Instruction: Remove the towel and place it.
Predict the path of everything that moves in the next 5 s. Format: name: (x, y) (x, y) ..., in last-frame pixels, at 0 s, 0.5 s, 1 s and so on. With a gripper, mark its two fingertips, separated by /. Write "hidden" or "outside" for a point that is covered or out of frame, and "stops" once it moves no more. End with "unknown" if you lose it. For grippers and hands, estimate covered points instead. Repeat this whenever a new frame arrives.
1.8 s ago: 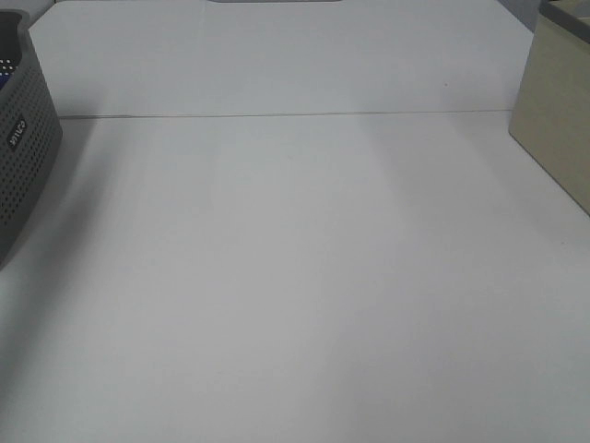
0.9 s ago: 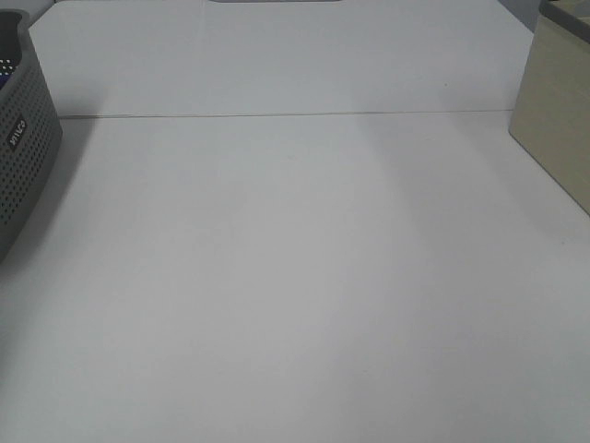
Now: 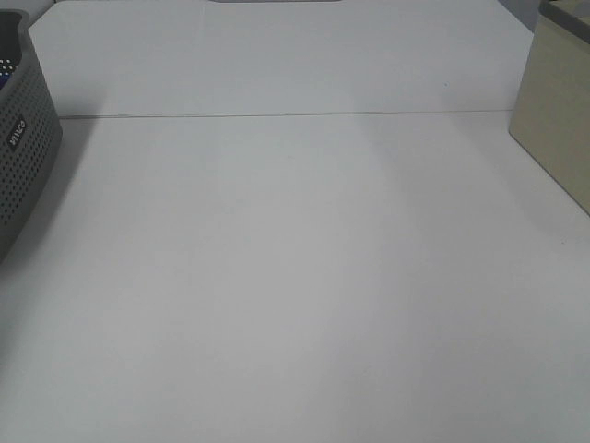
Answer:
blue towel: (3, 81) (3, 81) (3, 76) (3, 70) (3, 62) (10, 79) (49, 78) (73, 70) (81, 69) (91, 65) (112, 66)
right gripper: outside outside outside outside outside (462, 97)/(441, 154) (380, 62)/(369, 102) (242, 62)/(230, 94) (156, 61)/(138, 94) (151, 69)/(129, 92) (175, 56)/(172, 62)

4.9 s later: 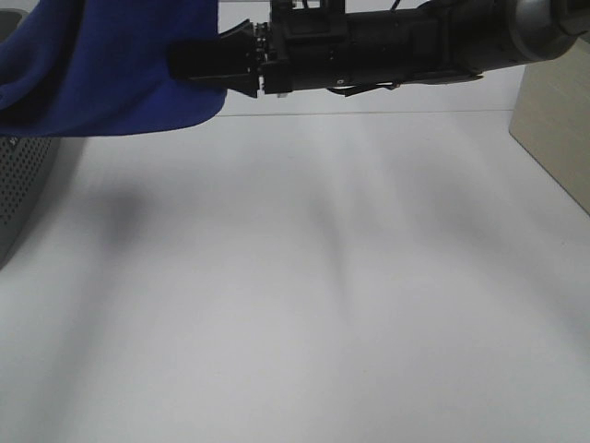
blue towel: (111, 66) (119, 65) (170, 57) (273, 76) (305, 83) (291, 81) (260, 62) (265, 62) (273, 65) (276, 63) (271, 66)
right gripper: (172, 56)/(170, 62) (190, 57)/(188, 63) (273, 31)/(274, 38) outside outside outside outside outside outside outside outside

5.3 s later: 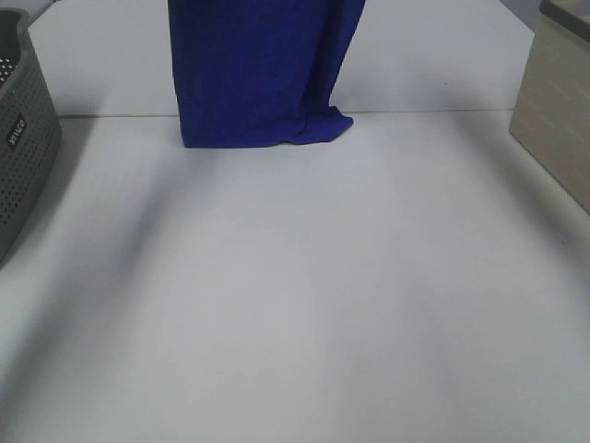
blue towel: (258, 70) (266, 69) (258, 72) (245, 85) (230, 100) (252, 160) (267, 260) (268, 281) (269, 303) (271, 317) (275, 317)
right gripper: outside outside outside outside (395, 10)/(401, 14) (427, 116)/(434, 123) (442, 296)/(449, 304) outside outside outside outside

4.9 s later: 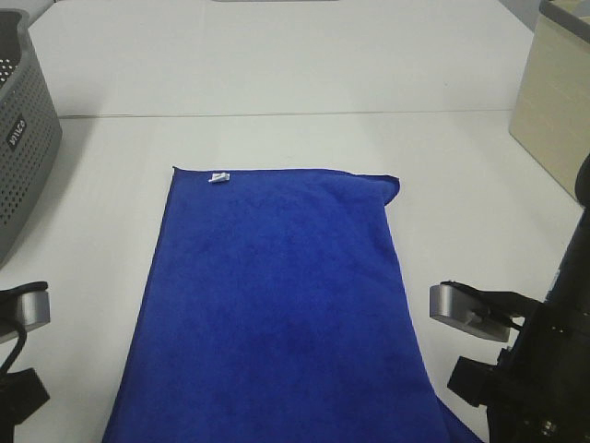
left gripper: outside outside outside outside outside outside (51, 441)/(85, 440) (43, 249)/(88, 253) (50, 195)/(102, 196) (75, 171)/(126, 170) (109, 177)/(155, 174)
right gripper: outside outside outside outside outside outside (454, 441)/(502, 441) (437, 237)/(482, 255) (457, 152)/(521, 172) (449, 135)/(517, 155) (423, 154)/(482, 174)

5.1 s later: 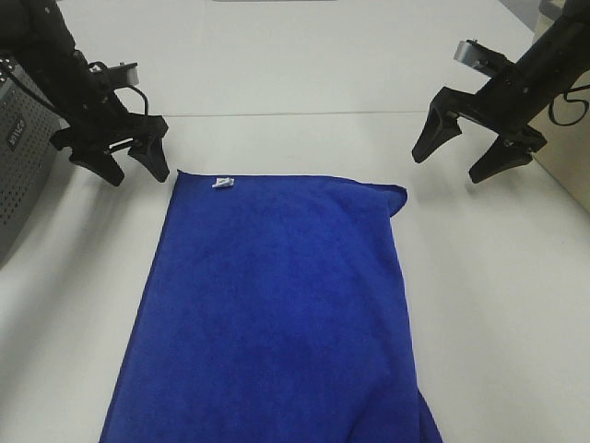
blue towel: (273, 318) (273, 318) (273, 318) (273, 318) (273, 318) (273, 318) (275, 317) (278, 310) (283, 293) (288, 277) (290, 272)
left gripper: (118, 183)/(163, 179) (136, 186)/(179, 179) (138, 187)/(182, 179) (175, 189)/(218, 183) (191, 189)/(225, 184) (206, 191)/(215, 188) (205, 189)/(212, 186) (204, 171)/(211, 168) (211, 125)/(217, 121) (218, 79)/(224, 75) (221, 72)/(227, 67)
right gripper: (416, 159)/(473, 179) (407, 180)/(461, 199) (397, 179)/(451, 200) (344, 180)/(398, 198) (341, 179)/(390, 197) (355, 188)/(383, 195) (364, 191)/(370, 193) (364, 171)/(369, 174) (361, 124)/(366, 128) (359, 77)/(364, 81) (357, 66)/(361, 71)

